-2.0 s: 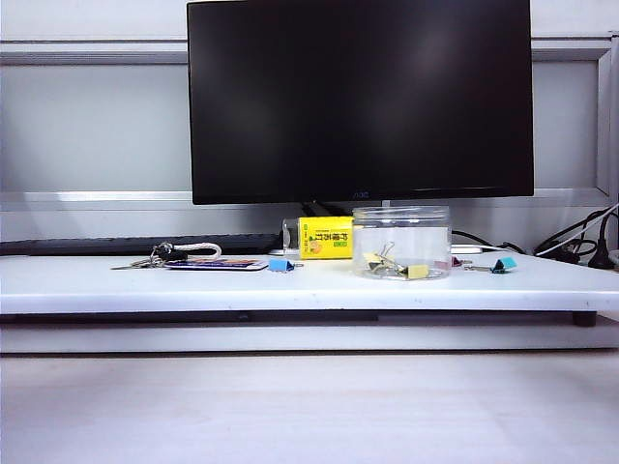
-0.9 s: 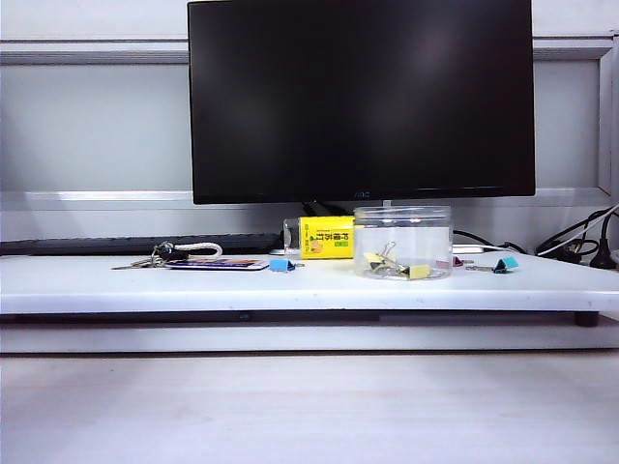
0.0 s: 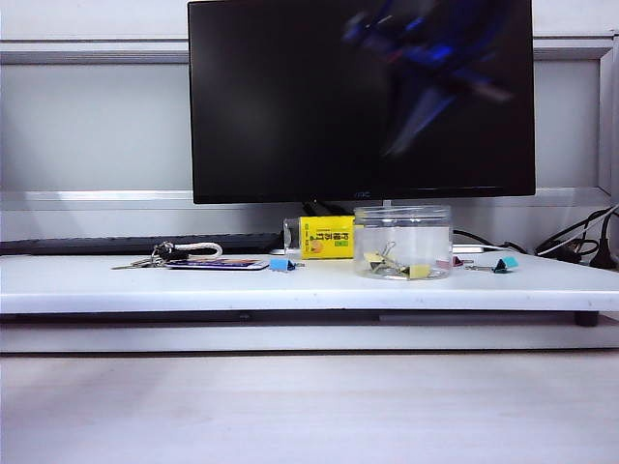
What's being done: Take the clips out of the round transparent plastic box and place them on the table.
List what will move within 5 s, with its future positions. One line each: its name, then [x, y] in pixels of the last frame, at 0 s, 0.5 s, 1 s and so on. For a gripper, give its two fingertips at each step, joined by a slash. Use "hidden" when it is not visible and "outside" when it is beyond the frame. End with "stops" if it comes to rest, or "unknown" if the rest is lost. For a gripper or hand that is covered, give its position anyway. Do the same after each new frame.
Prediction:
round transparent plastic box: [401, 243] [401, 243] [401, 243] [402, 243] [408, 243] [411, 243] [414, 243] [414, 243] [414, 243] [419, 243] [422, 243]
yellow binder clip: [375, 259] [375, 259] [375, 259] [376, 259] [389, 262] [395, 263] [398, 263] [397, 263] [396, 262] [399, 258] [401, 224]
yellow binder clip: [384, 265] [384, 265] [384, 265] [384, 265] [385, 266] [385, 267] [388, 267] [388, 267] [388, 267] [394, 267] [397, 266]
yellow binder clip: [415, 272] [415, 272] [415, 272] [415, 272] [422, 272] [425, 273] [427, 273] [427, 273] [428, 273] [432, 273] [435, 273]
robot's left gripper: outside outside [105, 42]/outside [215, 122]/[251, 105] [224, 122]/[260, 106] [231, 117]/[266, 99] [236, 115]/[270, 96] stops
robot's right gripper: [383, 152]/[396, 156] [382, 182]/[394, 184] [381, 199]/[393, 201] [371, 232]/[388, 235] [365, 244]/[396, 249] [367, 238]/[399, 242] [390, 243]/[416, 244] [394, 241]/[408, 242] [394, 255]/[402, 255] [394, 251]/[397, 252] [399, 214]/[402, 214]

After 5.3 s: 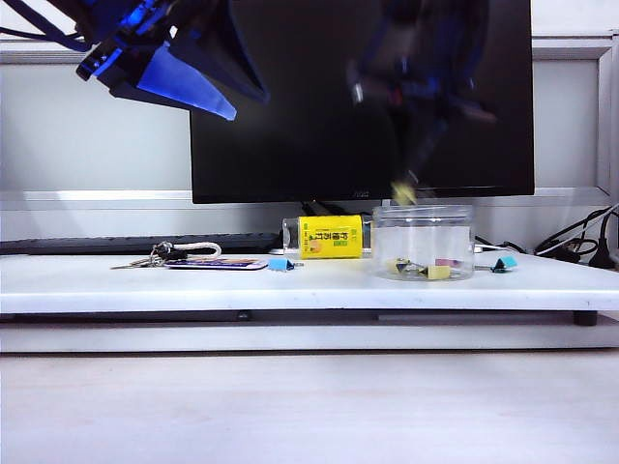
yellow binder clip: [403, 193] [317, 183] [321, 236] [332, 258] stops
robot's left gripper: [236, 113]/[270, 97] [236, 113]/[269, 100] [223, 127]/[255, 118] [222, 129]/[255, 119] [245, 126]/[275, 110] [245, 130]/[275, 112] [259, 42]/[287, 11] [240, 45]/[267, 11] [253, 103]/[284, 74] [259, 116]/[290, 90] [261, 113]/[292, 87]
robot's right gripper: [400, 185]/[404, 186] [318, 173]/[321, 175] [317, 222]/[319, 223] [309, 213]/[325, 220] [391, 148]/[407, 150] [404, 207]/[422, 208] [410, 226]/[428, 227] [417, 252]/[435, 252] [419, 257]/[437, 256] [421, 271]/[437, 270] [420, 271]/[423, 271]

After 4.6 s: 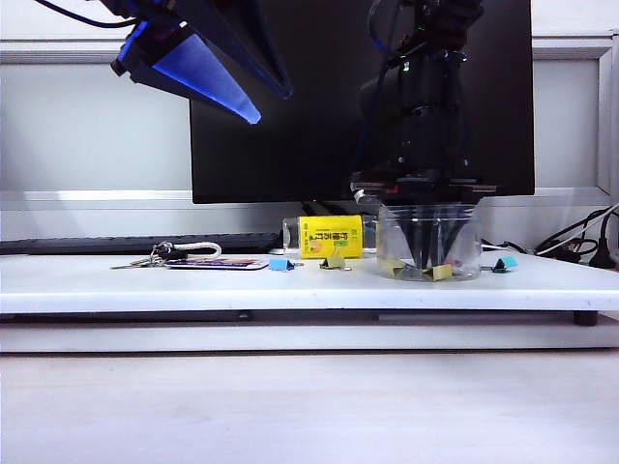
robot's left gripper: [259, 116]/[290, 89] [259, 114]/[290, 89] [236, 129]/[266, 114] [226, 135]/[256, 123] stops
robot's right gripper: [422, 272]/[435, 271] [421, 271]/[424, 271] [430, 250]/[433, 250] [409, 229]/[421, 231] [409, 245]/[422, 247] [424, 257]/[440, 257] [424, 268]/[439, 268] [423, 274]/[439, 273] [426, 275]/[429, 275] [431, 257]/[434, 257] [412, 246]/[430, 248]

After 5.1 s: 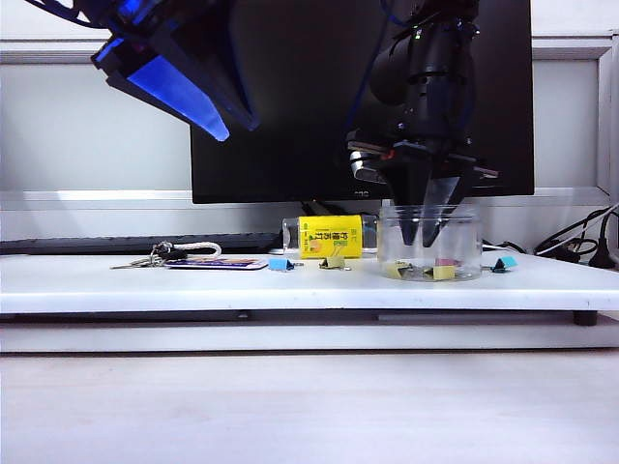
round transparent plastic box: [429, 243] [429, 243] [433, 243] [431, 244] [422, 243] stops
yellow binder clip: [397, 270] [397, 270] [398, 270] [395, 271] [386, 267] [385, 264] [386, 261] [388, 267] [384, 269] [390, 269] [383, 269]
yellow binder clip: [440, 274] [440, 274] [445, 274] [441, 274] [427, 273] [424, 273] [424, 272] [424, 272] [420, 273] [426, 273] [418, 272]
robot's left gripper: [227, 134]/[256, 122] [228, 133]/[258, 121] [249, 132]/[276, 116] [251, 188]/[280, 177] [244, 248]/[276, 242] [246, 253]/[280, 246] stops
robot's right gripper: [408, 245]/[426, 247] [413, 262]/[432, 264] [421, 270]/[439, 270] [417, 273]/[434, 274] [412, 275]/[421, 276] [411, 275]/[413, 276] [420, 257]/[423, 257] [395, 243]/[418, 248] [386, 240]/[406, 246] [397, 261]/[418, 267] [393, 265]/[415, 271]

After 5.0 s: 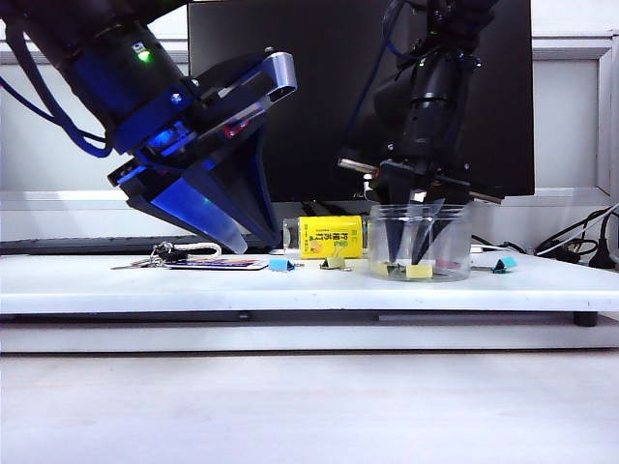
round transparent plastic box: [419, 243] [418, 241] [422, 239] [418, 242] [441, 242] [449, 243] [442, 243] [442, 243] [442, 243] [438, 243] [435, 243]
yellow binder clip: [383, 269] [379, 265] [382, 257] [376, 266] [399, 266] [407, 266] [399, 266] [399, 266] [399, 266] [396, 266] [393, 266]
yellow binder clip: [418, 272] [414, 269] [421, 265] [413, 269] [441, 269] [449, 271] [443, 271] [443, 271] [443, 271] [439, 271] [436, 271]
teal binder clip: [503, 265] [503, 265] [503, 265] [504, 265] [510, 265] [516, 265] stops
robot's right gripper: [393, 266]/[415, 271] [410, 272]/[414, 273] [401, 264]/[421, 269] [383, 255]/[404, 261] [413, 264]/[433, 267] [434, 253]/[451, 253] [419, 252]/[432, 252] [423, 252]/[434, 251] [419, 258]/[429, 257] [418, 264]/[428, 263] [421, 274]/[429, 273]

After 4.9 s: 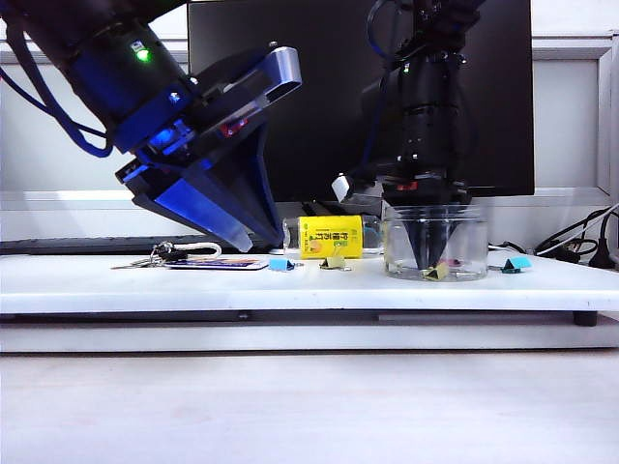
yellow binder clip: [393, 266] [392, 265] [392, 242] [402, 205] [344, 146] [319, 183] [331, 213] [355, 238] [369, 258] stops
robot's left gripper: [253, 248]/[285, 242] [253, 249]/[285, 242] [253, 248]/[285, 242] [253, 249]/[285, 242] [255, 247]/[286, 240] [254, 247]/[286, 240] [248, 247]/[281, 242] [249, 245]/[281, 240] [249, 244]/[282, 240] [296, 223]/[329, 199] [314, 200]/[347, 172]
robot's right gripper: [421, 272]/[428, 271] [423, 276]/[425, 276] [425, 257]/[427, 256] [431, 214]/[433, 214] [369, 154]/[371, 155] [339, 199]/[341, 200] [349, 230]/[351, 230] [359, 234]/[366, 234] [379, 149]/[387, 150] [410, 165]/[420, 167] [424, 209]/[434, 211]

